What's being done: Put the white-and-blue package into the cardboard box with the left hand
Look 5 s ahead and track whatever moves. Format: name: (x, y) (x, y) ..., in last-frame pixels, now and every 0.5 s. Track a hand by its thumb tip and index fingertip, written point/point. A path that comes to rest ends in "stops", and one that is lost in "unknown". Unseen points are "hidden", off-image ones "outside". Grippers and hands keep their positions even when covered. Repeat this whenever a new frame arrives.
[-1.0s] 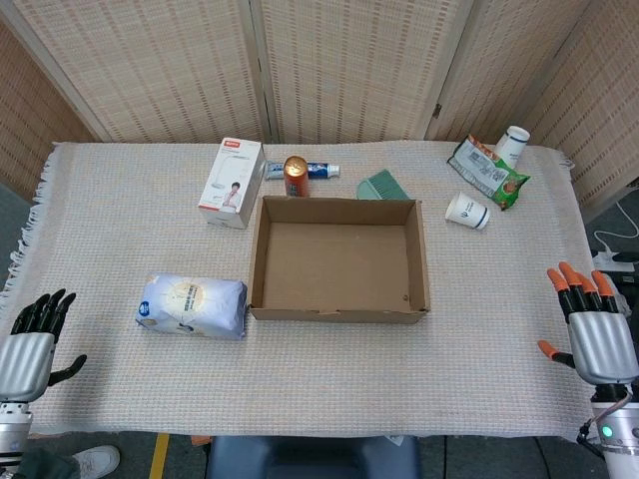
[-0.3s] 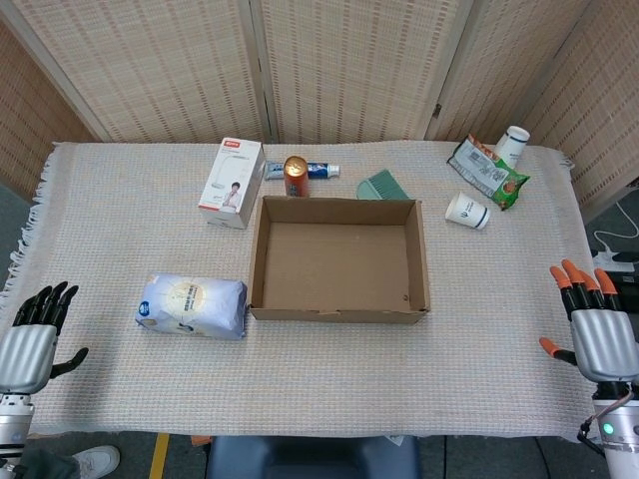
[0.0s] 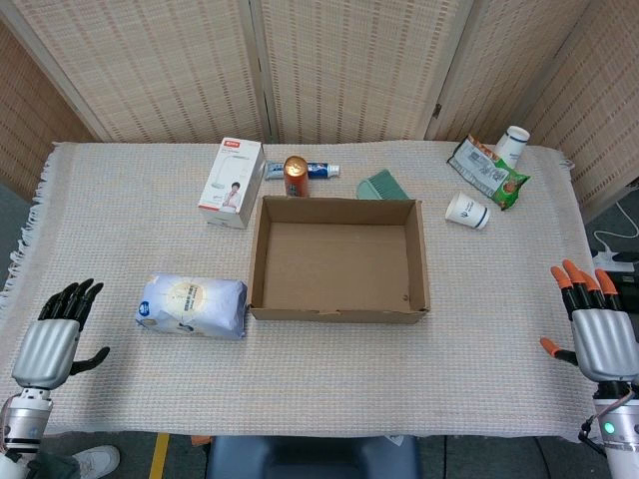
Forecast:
white-and-blue package: (192, 306) (192, 306) (192, 306) (192, 306) (192, 306) (192, 303) (163, 298) (143, 265) (195, 235) (279, 246) (329, 255)
left hand: (108, 348)/(102, 283) (153, 350)/(161, 283) (178, 337)/(189, 274) (186, 334)/(196, 272) (196, 333)/(209, 275) (199, 324)/(211, 272) (171, 319)/(182, 270) (153, 286)/(162, 235) (201, 260)/(212, 205) (279, 272)/(296, 217) (327, 280)/(344, 227)
right hand: (542, 339)/(553, 267) (545, 339)/(557, 267) (547, 339)/(560, 266) (547, 334)/(561, 263) (551, 332)/(567, 261) (550, 333)/(565, 262) (552, 333)/(568, 262) (553, 332)/(571, 261) (558, 331)/(578, 259) stops

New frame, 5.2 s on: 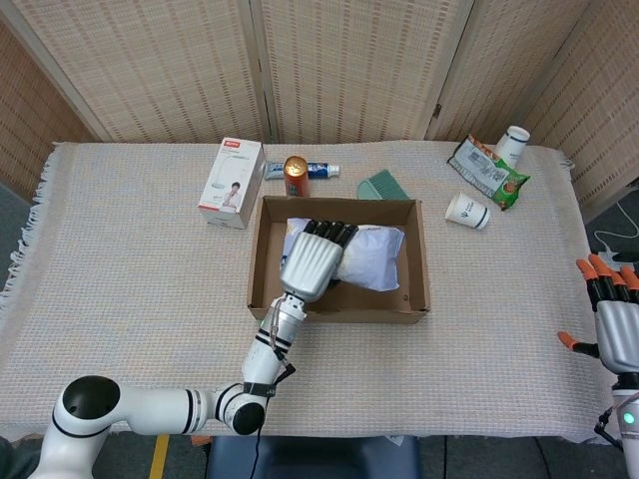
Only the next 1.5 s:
white-and-blue package: (341, 254) (355, 271) stops
left hand: (340, 278)/(356, 227) (332, 277)/(352, 216) (266, 249)/(268, 181) (161, 263)/(155, 199)
right hand: (559, 333)/(578, 260) (559, 333)/(577, 261) (554, 335)/(571, 263) (551, 338)/(566, 265)

